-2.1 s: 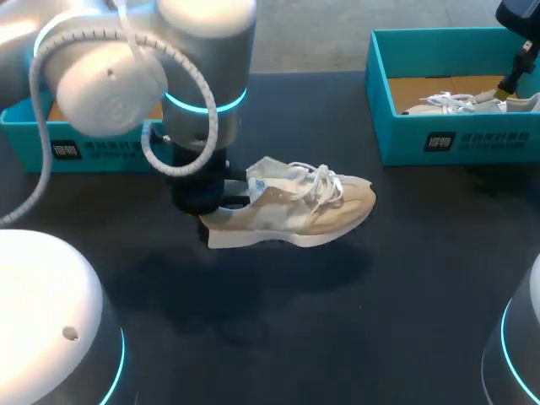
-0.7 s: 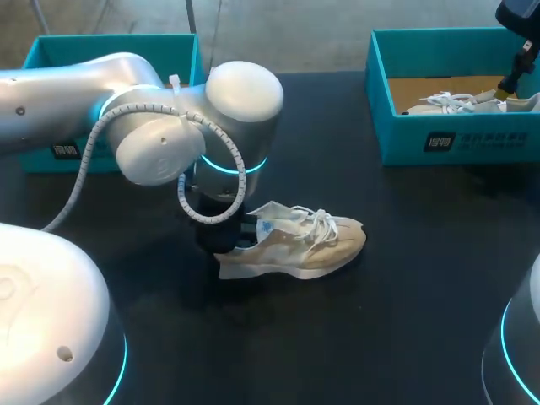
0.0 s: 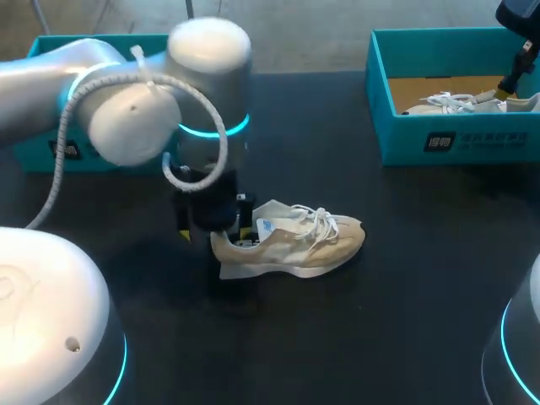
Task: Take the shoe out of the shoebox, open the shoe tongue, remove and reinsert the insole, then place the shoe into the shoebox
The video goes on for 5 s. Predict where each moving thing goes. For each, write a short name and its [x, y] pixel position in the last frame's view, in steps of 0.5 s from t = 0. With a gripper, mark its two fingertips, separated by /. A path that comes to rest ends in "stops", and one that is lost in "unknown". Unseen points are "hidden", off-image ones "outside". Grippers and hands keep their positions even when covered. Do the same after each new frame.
robot's left gripper: [237, 233]/[191, 236] [225, 205]/[180, 224] [206, 196]/[166, 224] [205, 196]/[166, 225] [194, 190]/[159, 222] [170, 188]/[145, 222] [163, 195]/[146, 230] [156, 210]/[147, 245] [167, 228]/[159, 265] [180, 231]/[176, 267] [185, 229]/[181, 265]

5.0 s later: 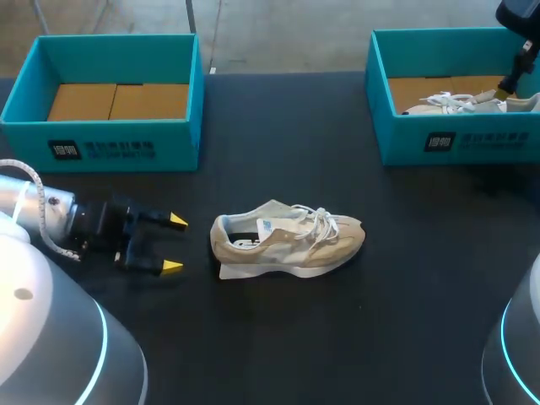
robot's left gripper: [185, 229]/[181, 265] [186, 228]/[183, 264] [207, 227]/[207, 263] [217, 230]/[219, 265] [225, 231]/[229, 265] [235, 231]/[240, 265] [238, 233]/[242, 264] [233, 233]/[234, 264] stops
robot's right gripper: [499, 99]/[516, 75] [500, 99]/[516, 75] [500, 99]/[516, 75] [499, 99]/[516, 75] [499, 99]/[516, 75] [499, 99]/[516, 75] [499, 99]/[516, 75] [499, 99]/[516, 75] [499, 99]/[516, 75] [499, 99]/[516, 75] [475, 92]/[501, 77]

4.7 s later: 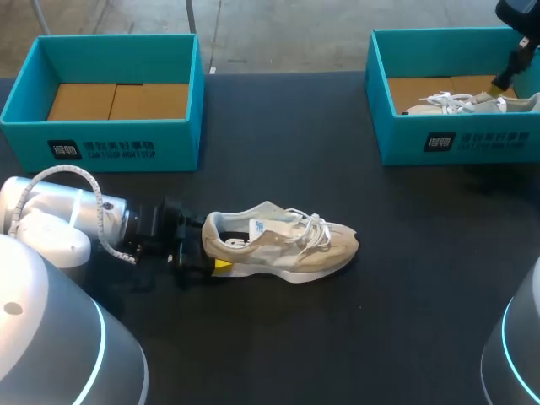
robot's right gripper: [493, 96]/[511, 74] [462, 96]/[490, 84] [416, 107]/[453, 98] [377, 127]/[414, 120] [368, 129]/[405, 123] [368, 129]/[405, 123] [346, 141]/[389, 135] [310, 164]/[357, 157] [279, 188]/[327, 181] [258, 212]/[306, 204] [248, 224]/[295, 218]

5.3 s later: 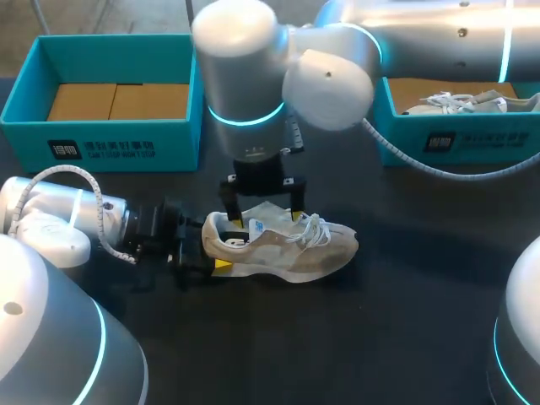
robot's right gripper: [244, 225]/[290, 219] [243, 232]/[288, 224] [244, 239]/[287, 230] [256, 246]/[298, 236] [267, 235]/[308, 227] [290, 222]/[305, 220] [310, 220]/[325, 219] [324, 225]/[326, 225] [332, 236]/[333, 235] [334, 245]/[348, 245] [321, 228]/[365, 227]

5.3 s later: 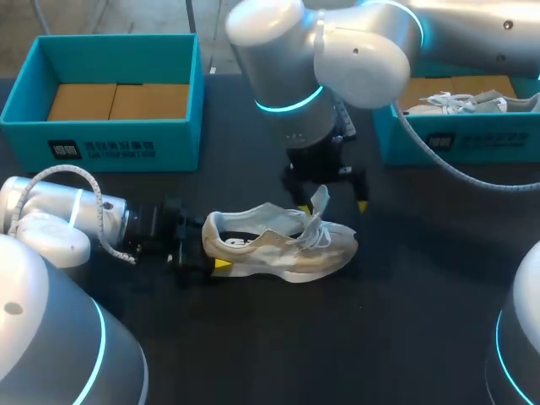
robot's right gripper: [315, 213]/[360, 210] [285, 184]/[331, 172] [262, 173]/[289, 156] [254, 182]/[255, 181] [258, 187]/[258, 187] [267, 205]/[267, 205] [266, 223]/[266, 223] [251, 215]/[251, 215] [259, 225]/[259, 225] [257, 220]/[257, 220] [262, 227]/[262, 227]

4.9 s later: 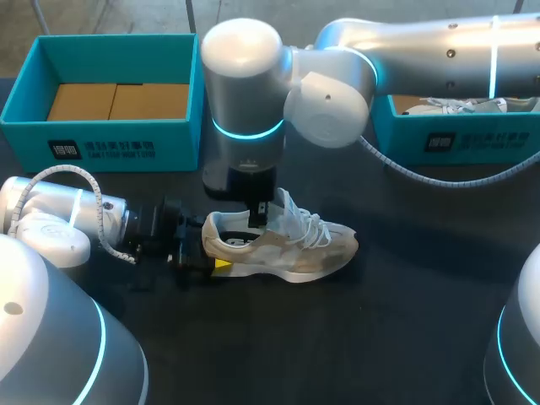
black insole with white logo: [275, 246] [275, 246] [275, 246] [275, 246] [274, 246] [273, 245] [277, 244] [280, 241] [270, 236] [255, 231] [246, 228]
robot's right gripper: [261, 226]/[261, 226] [265, 235]/[265, 235] [267, 240]/[267, 240] [262, 249]/[265, 234] [261, 255]/[264, 240] [264, 251]/[264, 250] [268, 249]/[268, 249] [276, 237]/[276, 237] [265, 222]/[265, 222] [244, 224]/[244, 223] [234, 215]/[234, 213]

